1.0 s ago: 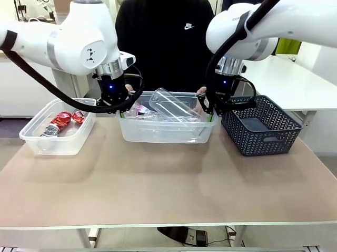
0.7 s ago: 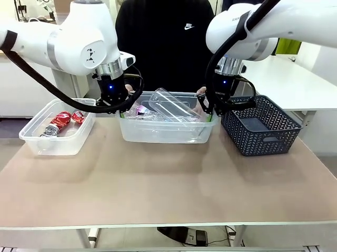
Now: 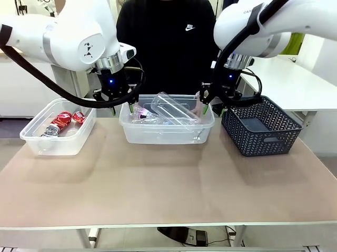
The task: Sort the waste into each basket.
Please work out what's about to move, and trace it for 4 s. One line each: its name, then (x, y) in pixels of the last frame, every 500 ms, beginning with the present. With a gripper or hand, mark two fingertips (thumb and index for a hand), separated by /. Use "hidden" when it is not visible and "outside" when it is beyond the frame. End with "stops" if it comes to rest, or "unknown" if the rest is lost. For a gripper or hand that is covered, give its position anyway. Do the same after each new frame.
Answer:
clear bin with plastic bottles: (167, 120) (166, 120) (166, 120) (165, 120) (164, 118) (163, 108) (134, 114) (118, 125) (116, 127)
hand on the left: (135, 96)/(130, 107) (135, 96)/(130, 107) (135, 96)/(130, 107) (134, 96)/(129, 107) (133, 94)/(128, 106) (134, 87)/(125, 100) (128, 89)/(124, 99) (123, 98)/(119, 105) outside
hand on the right: (196, 95)/(192, 112) (196, 95)/(191, 112) (195, 96)/(190, 112) (195, 96)/(189, 112) (192, 94)/(187, 110) (196, 91)/(194, 108) (174, 94)/(174, 111) (189, 102)/(188, 109) (208, 110)/(209, 114)
robot's left gripper: (134, 109)/(111, 112) (133, 108)/(108, 112) (134, 109)/(109, 113) (134, 109)/(109, 113) (134, 107)/(109, 112) (108, 103)/(80, 112) (107, 103)/(79, 112) (109, 100)/(82, 110) (72, 43)/(69, 78)
robot's right gripper: (223, 115)/(201, 110) (227, 117)/(203, 111) (227, 118)/(203, 112) (227, 118)/(203, 112) (226, 117)/(203, 110) (258, 119)/(233, 102) (257, 121)/(232, 104) (255, 118)/(231, 100) (271, 78)/(269, 40)

